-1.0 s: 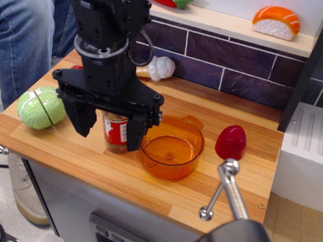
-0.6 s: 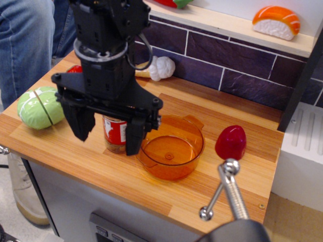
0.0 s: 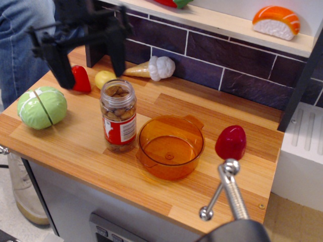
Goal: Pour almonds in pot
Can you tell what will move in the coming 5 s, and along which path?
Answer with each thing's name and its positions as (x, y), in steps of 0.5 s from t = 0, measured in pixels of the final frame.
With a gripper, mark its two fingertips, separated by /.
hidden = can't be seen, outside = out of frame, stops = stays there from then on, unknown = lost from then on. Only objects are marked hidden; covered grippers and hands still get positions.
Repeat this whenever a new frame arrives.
clear almond jar with red label: (119, 117) (119, 117) (119, 117) (119, 118) (121, 125) (125, 126) (141, 91) (161, 87) (174, 86) (179, 76) (176, 86)
black robot gripper: (68, 88)/(120, 75) (53, 70)/(96, 52) (60, 93)/(96, 77) (85, 114)/(120, 95) (99, 134)/(138, 118) (105, 136)/(138, 120) (123, 106)/(151, 88) (144, 104)/(177, 86) (154, 97)/(191, 84) (159, 85)/(194, 72) (157, 90)/(192, 79)

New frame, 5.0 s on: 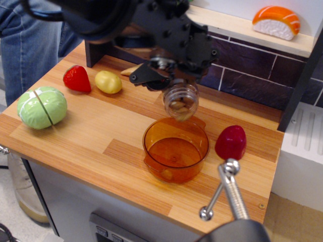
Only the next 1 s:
clear almond jar with red label: (176, 86) (177, 79) (181, 69)
black robot gripper: (157, 90)/(192, 79) (159, 81)/(193, 72) (163, 68)/(197, 59)

